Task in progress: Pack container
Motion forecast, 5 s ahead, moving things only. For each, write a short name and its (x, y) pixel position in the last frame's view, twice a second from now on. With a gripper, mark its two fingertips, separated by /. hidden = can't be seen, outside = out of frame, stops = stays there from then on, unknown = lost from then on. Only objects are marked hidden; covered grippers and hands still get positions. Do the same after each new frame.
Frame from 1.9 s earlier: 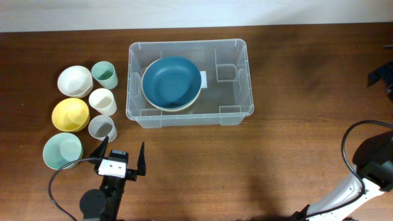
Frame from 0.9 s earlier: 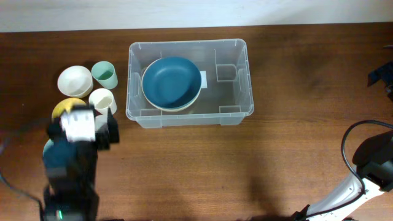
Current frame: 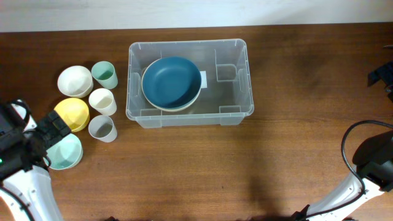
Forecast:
mint green bowl: (63, 151) (63, 151) (63, 151) (63, 151) (63, 151) (63, 151) (63, 151) (63, 151) (63, 151) (67, 155) (49, 153)
robot's left gripper: (26, 146)/(57, 124) (43, 161)/(68, 138) (43, 185)/(59, 154) (42, 185)/(56, 155) (51, 189)/(65, 160) (52, 187)/(65, 160) (52, 184)/(64, 160) (55, 182)/(65, 159) (61, 173)/(62, 170) (64, 173)/(64, 173) (44, 179)/(44, 179)

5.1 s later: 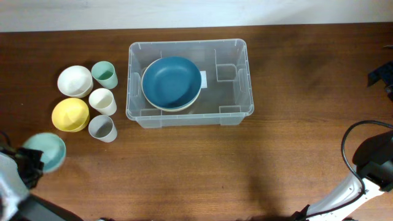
mint green bowl: (44, 153) (60, 66) (129, 66) (198, 66) (223, 72) (220, 81) (219, 85) stops
robot's left gripper: (39, 172)/(39, 172) (53, 75)/(53, 75) (181, 34)/(182, 34) (208, 57)/(211, 57) (206, 68)/(209, 68) (203, 72)/(208, 72) (198, 58)/(216, 59) (117, 52)/(148, 44) (35, 118)/(54, 90) (57, 147)/(70, 120) (66, 151)/(77, 124)

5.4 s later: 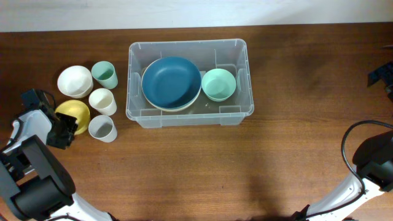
yellow bowl: (72, 117) (47, 127) (20, 101) (121, 79) (222, 56) (220, 68) (219, 74) (220, 76) (222, 76) (222, 77) (221, 79)
robot's left gripper: (71, 139)/(73, 134) (55, 149)/(55, 149) (18, 116)/(18, 116) (144, 36)/(144, 36) (207, 57)/(207, 57) (206, 67)/(206, 67) (205, 75)/(205, 75) (204, 76)/(207, 76) (207, 68)/(207, 68) (206, 78)/(206, 78) (206, 75)/(206, 75)

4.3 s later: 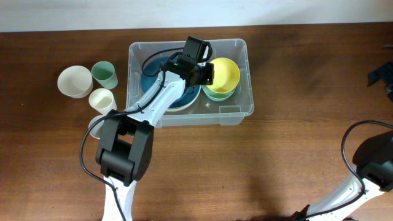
yellow bowl: (222, 76) (221, 78) (220, 81) stops
robot's left gripper: (207, 73)/(207, 73) (206, 75)/(207, 75) (204, 75)/(209, 76) (197, 63)/(214, 65) (130, 44)/(162, 41) (42, 85)/(66, 63) (49, 108)/(67, 84) (56, 109)/(72, 85) (62, 115)/(78, 92) (66, 112)/(76, 96) (68, 102)/(68, 102)

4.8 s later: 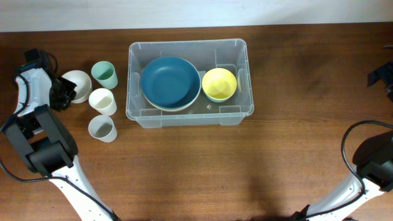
white bowl: (75, 87) (84, 62) (94, 37) (121, 31) (175, 50) (218, 68) (219, 77) (219, 83) stops
robot's left gripper: (69, 105)/(72, 101) (52, 105)/(52, 105) (31, 71)/(32, 71) (146, 33)/(146, 33) (205, 53)/(205, 53) (202, 70)/(202, 70) (205, 79)/(206, 79) (198, 77)/(213, 78) (141, 35)/(174, 37) (62, 60)/(93, 49) (67, 74)/(96, 63)

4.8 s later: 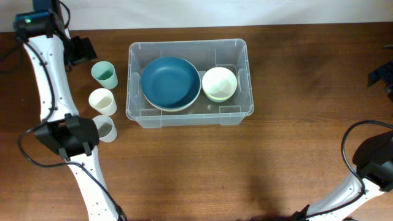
mint green cup: (104, 74) (104, 74) (104, 74) (104, 74) (97, 75) (91, 49) (110, 31) (180, 55) (195, 83) (196, 92) (201, 101)
robot's left gripper: (63, 71)/(93, 60) (70, 74)/(98, 63) (72, 73)/(99, 62) (82, 86)/(108, 75) (91, 81)/(91, 81) (47, 52)/(47, 52) (109, 32)/(110, 32) (180, 60)/(180, 61) (187, 81)/(187, 81) (188, 92)/(189, 92) (196, 100)/(197, 100)

